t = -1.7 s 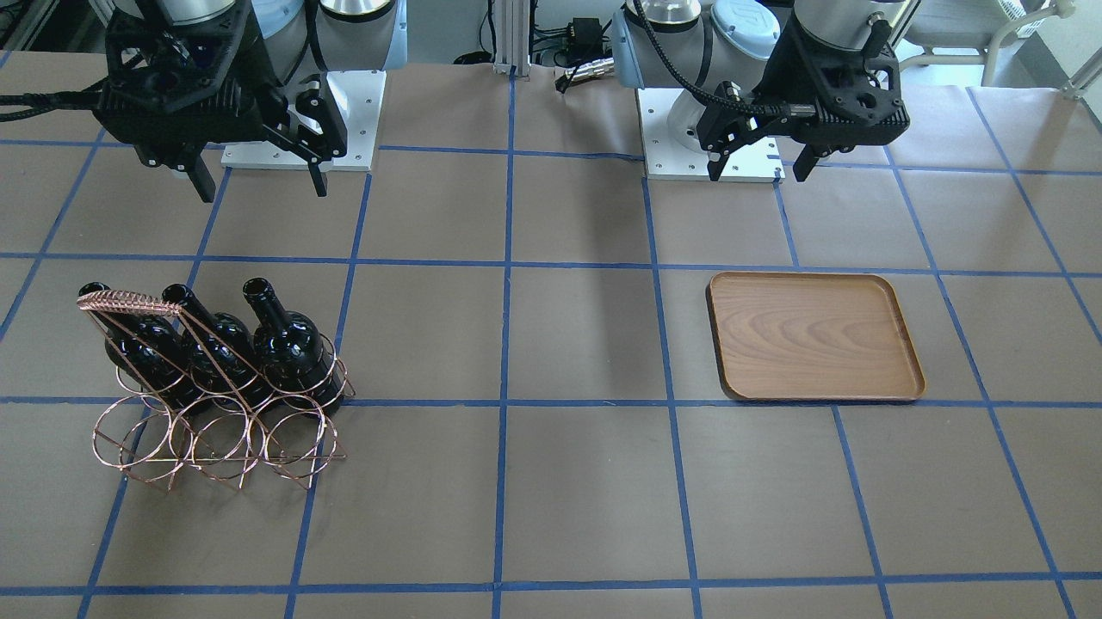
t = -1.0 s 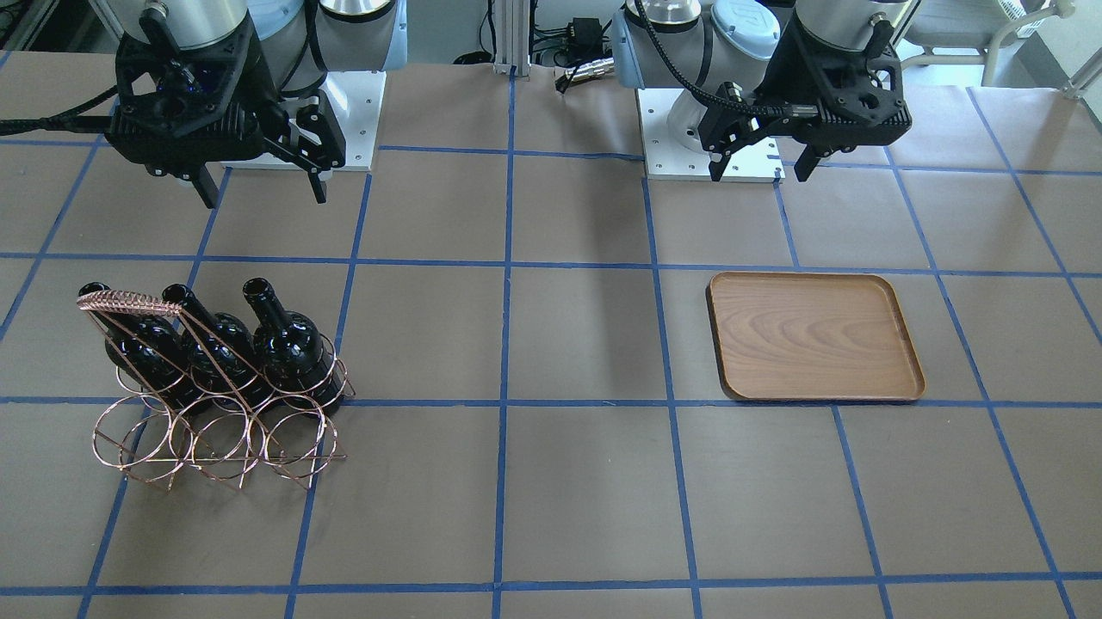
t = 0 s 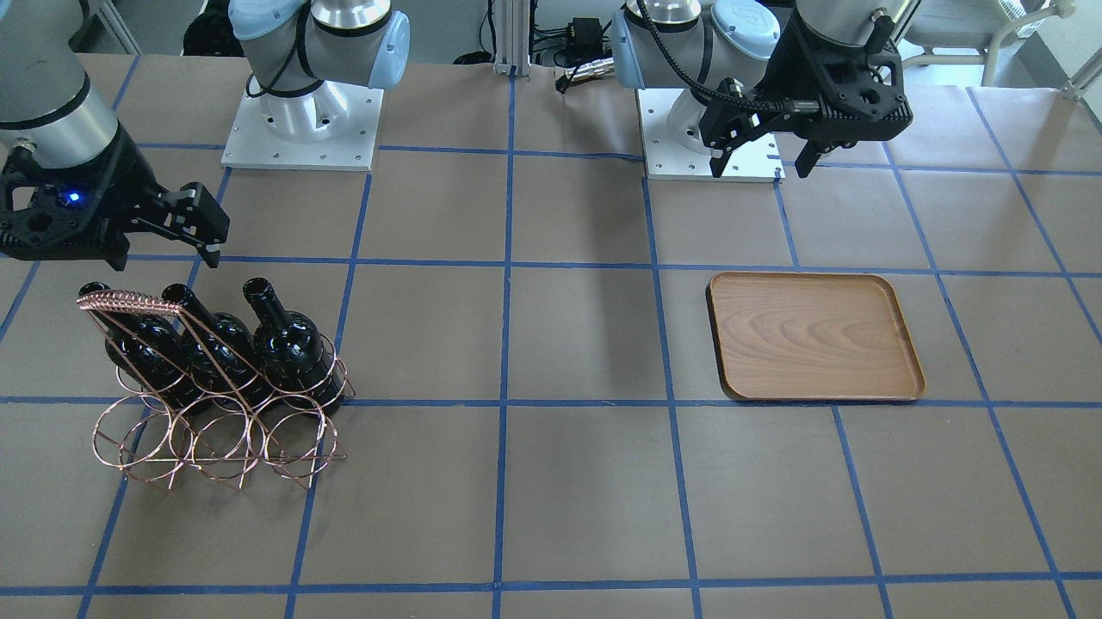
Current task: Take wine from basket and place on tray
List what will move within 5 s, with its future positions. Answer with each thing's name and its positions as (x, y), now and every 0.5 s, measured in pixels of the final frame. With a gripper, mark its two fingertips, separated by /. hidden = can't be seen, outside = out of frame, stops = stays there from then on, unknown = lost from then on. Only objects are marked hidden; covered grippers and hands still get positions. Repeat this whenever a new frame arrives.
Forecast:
dark wine bottle: (219, 351) (219, 351) (219, 351) (219, 351) (219, 351) (214, 342) (205, 325) (233, 305) (333, 278) (433, 250) (496, 258)
robot's left gripper: (795, 173)/(717, 173) (794, 173)/(717, 172) (793, 173)/(716, 172) (797, 173)/(720, 174) (799, 173)/(721, 174) (799, 173)/(722, 174) (800, 173)/(722, 173) (800, 173)/(722, 173) (805, 173)/(727, 174) (812, 173)/(734, 175) (845, 174)/(768, 181)
robot's right gripper: (216, 260)/(127, 262) (214, 288)/(136, 291) (211, 312)/(145, 315) (212, 313)/(160, 316) (214, 312)/(166, 315) (207, 312)/(179, 314) (191, 302)/(161, 304) (143, 179)/(107, 181) (245, 127)/(211, 128) (417, 171)/(387, 170) (545, 225)/(518, 222)

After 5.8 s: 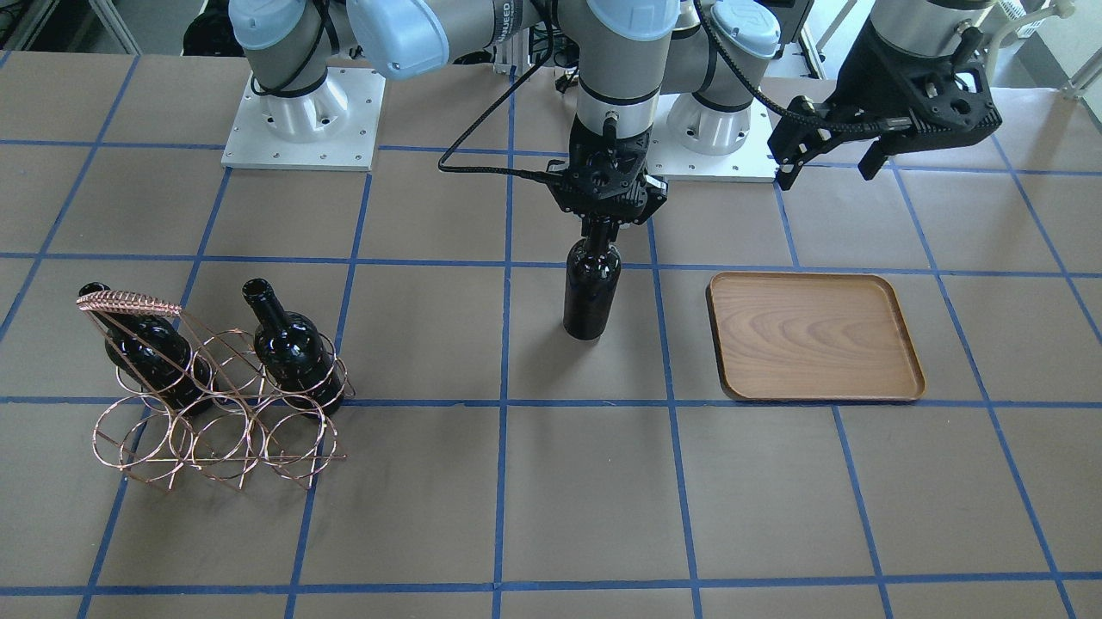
dark wine bottle: (591, 282) (580, 265) (569, 248) stops
robot's left gripper: (859, 176)/(784, 185) (859, 174)/(784, 183) (858, 178)/(784, 187) (858, 181)/(784, 190) (859, 178)/(784, 187) (861, 175)/(786, 184) (856, 167)/(780, 175) (789, 153)/(711, 154) (677, 140)/(602, 137) (629, 161)/(559, 155) (613, 187)/(547, 180)
robot's right gripper: (609, 236)/(585, 232) (609, 221)/(585, 216) (584, 199)/(562, 193) (585, 196)/(563, 191) (588, 197)/(565, 192) (598, 197)/(559, 189) (598, 202)/(524, 196) (399, 193)/(309, 199) (306, 191)/(208, 199) (299, 197)/(202, 203) (300, 199)/(205, 206)

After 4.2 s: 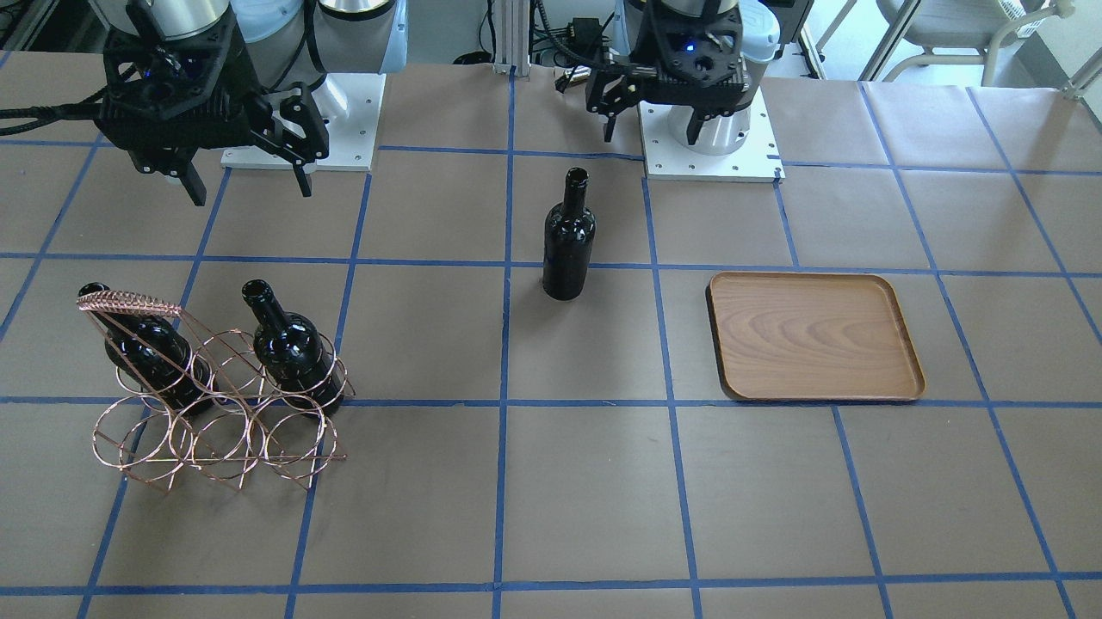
dark wine bottle: (568, 242) (568, 242) (568, 242) (568, 242) (568, 242) (568, 245) (568, 248) (577, 249) (616, 254) (701, 273) (785, 293)
robot's left gripper: (652, 146)/(579, 141) (621, 169)/(554, 163) (611, 192)/(546, 186) (608, 205)/(545, 198) (603, 212)/(548, 205) (594, 211)/(554, 206) (585, 212)/(562, 209) (588, 210)/(565, 207) (641, 216)/(617, 212) (784, 236)/(757, 231) (877, 251)/(852, 245)
robot's right gripper: (298, 194)/(200, 201) (300, 198)/(203, 205) (299, 201)/(206, 208) (295, 203)/(213, 209) (284, 207)/(227, 211) (299, 200)/(203, 204) stops

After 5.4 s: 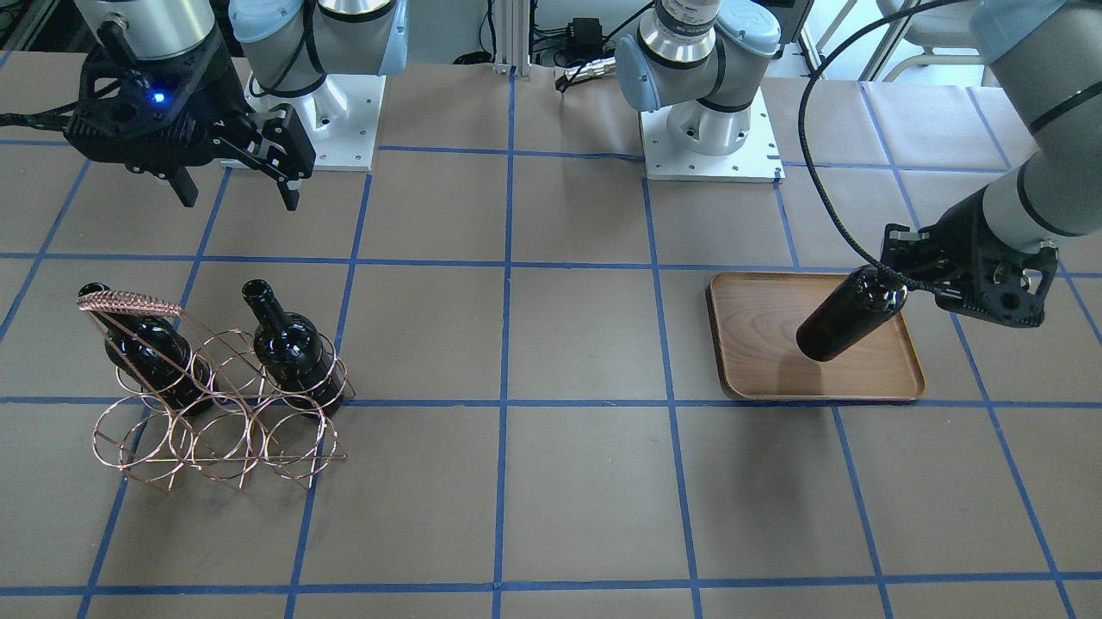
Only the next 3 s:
robot's left gripper: (904, 283)/(879, 277) (903, 299)/(879, 293) (899, 297)/(875, 291) (899, 293)/(872, 287) (922, 290)/(865, 278) (929, 270)/(855, 268) (882, 255)/(801, 255)

